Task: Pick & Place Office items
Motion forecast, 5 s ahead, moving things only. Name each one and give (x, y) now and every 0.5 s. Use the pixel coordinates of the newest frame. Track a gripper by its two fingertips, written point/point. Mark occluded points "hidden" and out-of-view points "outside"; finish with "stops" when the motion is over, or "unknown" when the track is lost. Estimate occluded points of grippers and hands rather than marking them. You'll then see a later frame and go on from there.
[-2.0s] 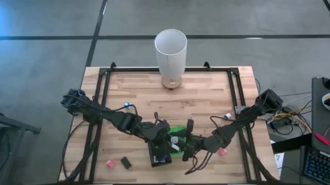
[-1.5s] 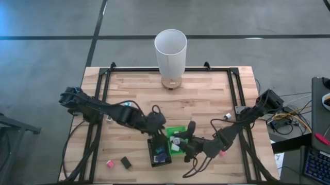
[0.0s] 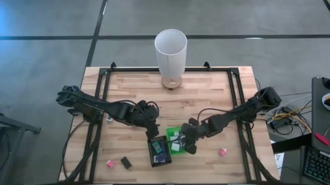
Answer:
robot's left gripper: (154, 113)/(160, 124) (154, 113)/(159, 124) (154, 113)/(159, 124) (153, 114)/(159, 124) (150, 111)/(156, 122) (140, 119)/(142, 132) (136, 119)/(135, 131) (142, 112)/(140, 124) (142, 108)/(141, 119) stops
robot's right gripper: (182, 141)/(183, 137) (182, 141)/(182, 137) (178, 148)/(178, 144) (174, 145)/(174, 140) (174, 148)/(175, 137) (173, 145)/(174, 135) (173, 142)/(174, 132) (173, 142)/(174, 132) (173, 141)/(174, 131) (185, 134)/(187, 125) (200, 133)/(205, 127)

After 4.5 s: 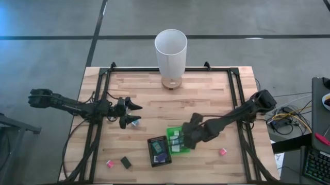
robot's right gripper: (185, 134)/(187, 125) (200, 133)/(205, 127) (216, 143)/(224, 143) (217, 146)/(225, 146) (224, 155)/(227, 149) (231, 164)/(231, 155) (229, 165)/(225, 157) (230, 158)/(225, 151) (229, 156)/(224, 148) stops

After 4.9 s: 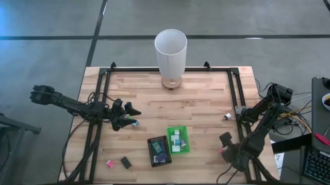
pink pencil sharpener: (222, 152) (222, 152) hidden hidden hidden hidden hidden hidden hidden hidden (197, 145)
robot's right gripper: (227, 155)/(223, 148) (225, 156)/(221, 148) (225, 155)/(221, 148) (225, 156)/(221, 148) (225, 156)/(221, 149) (226, 156)/(222, 149) (225, 157)/(221, 150) (225, 156)/(222, 150) (223, 156)/(221, 153) (211, 151)/(211, 147) (197, 148)/(198, 144)

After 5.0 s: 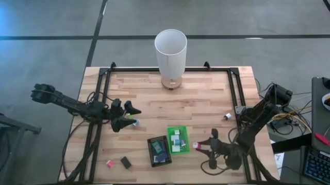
pink pencil sharpener: (197, 145) (185, 148) stops
robot's right gripper: (196, 148)/(197, 144) (185, 151)/(185, 146) (179, 144)/(180, 141) (178, 147)/(180, 139) (184, 144)/(186, 135) (217, 129)/(222, 122) (225, 121)/(228, 114) (224, 133)/(225, 126) (227, 129)/(230, 123) stops

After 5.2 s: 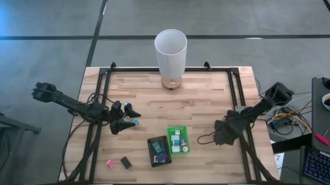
robot's right gripper: (228, 130)/(230, 122) (225, 126)/(228, 119) (223, 124)/(226, 117) (223, 124)/(226, 118) (223, 124)/(224, 118) (223, 124)/(224, 118) (218, 123)/(221, 118) (199, 127)/(204, 126) (195, 125)/(200, 128) (192, 121)/(196, 126) (213, 119)/(217, 123)

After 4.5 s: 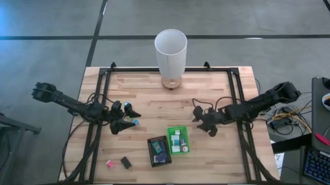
robot's right gripper: (192, 121)/(196, 126) (213, 119)/(217, 123) (222, 116)/(227, 121) (224, 114)/(229, 118) stops

